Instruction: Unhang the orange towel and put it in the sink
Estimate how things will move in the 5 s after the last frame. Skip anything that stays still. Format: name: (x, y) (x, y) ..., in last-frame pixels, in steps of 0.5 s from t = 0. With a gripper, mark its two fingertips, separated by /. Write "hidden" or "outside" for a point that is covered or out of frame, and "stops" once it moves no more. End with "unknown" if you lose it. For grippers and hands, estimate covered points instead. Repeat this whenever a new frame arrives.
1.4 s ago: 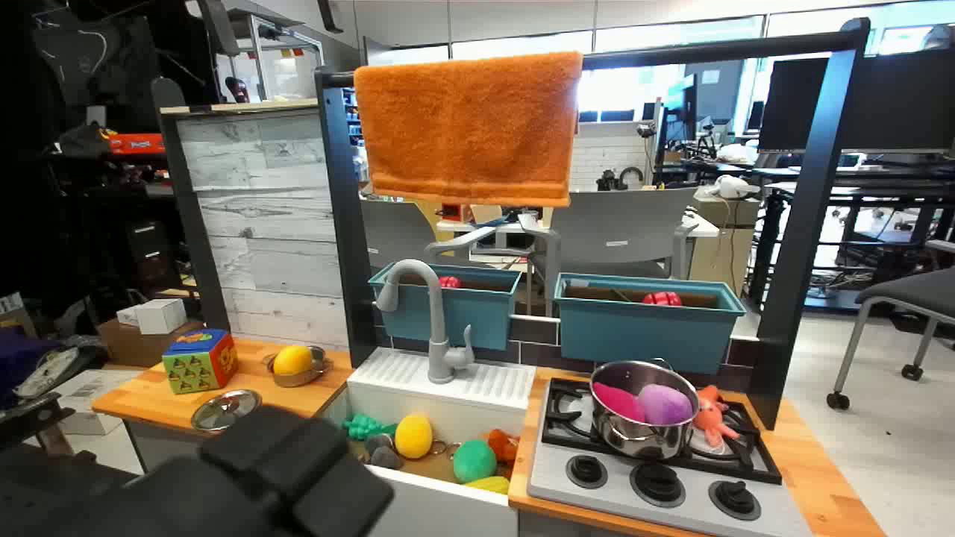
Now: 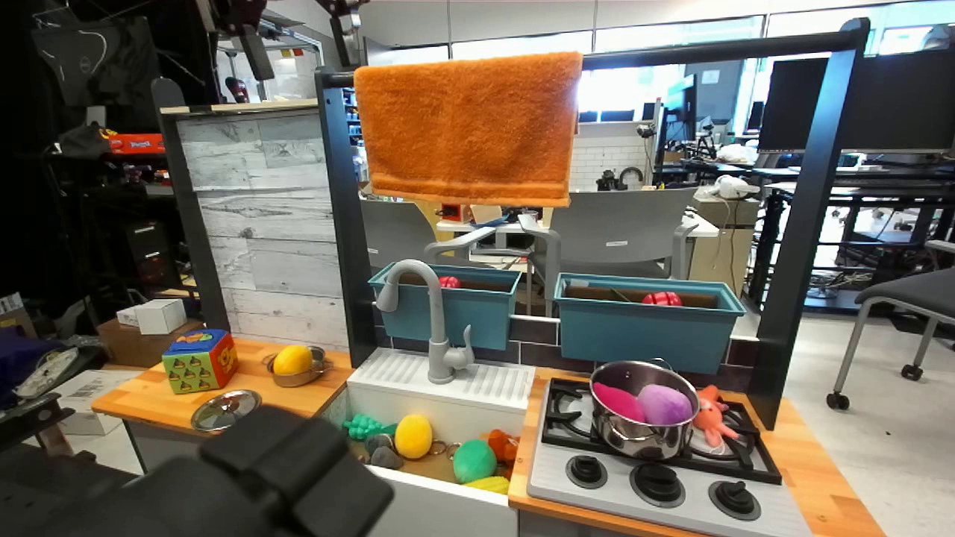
orange towel: (469, 130) (469, 130) (469, 130) (469, 130) (471, 130) (473, 130) (480, 131) (484, 148) (340, 368) (328, 309) (319, 137)
black two-finger gripper: (264, 78)/(352, 64) (295, 116)/(363, 104) (334, 118)/(391, 107) (356, 117)/(408, 106) (365, 126)/(413, 117) (382, 136)/(418, 133) (410, 152)/(421, 152) (407, 196)/(415, 197) (360, 280)/(369, 285) (289, 238)/(298, 243) (304, 52)/(313, 55)

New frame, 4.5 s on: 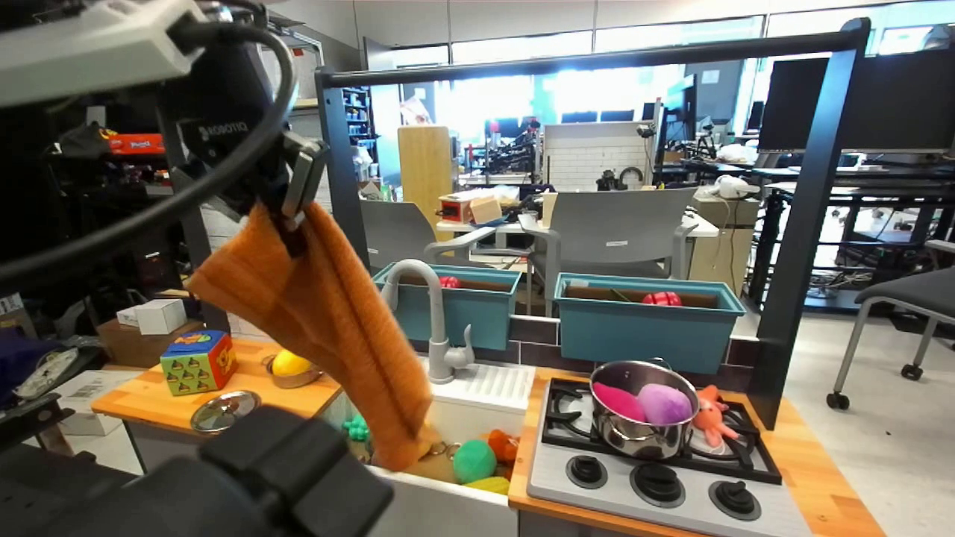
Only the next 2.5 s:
orange towel: (328, 321) (320, 149) (346, 162) (373, 195) (405, 319) (425, 424)
black two-finger gripper: (288, 251)/(297, 255) (303, 64)/(312, 68) (323, 82)/(332, 84) (344, 108)/(353, 110) (350, 108)/(381, 114) (346, 98)/(398, 109)

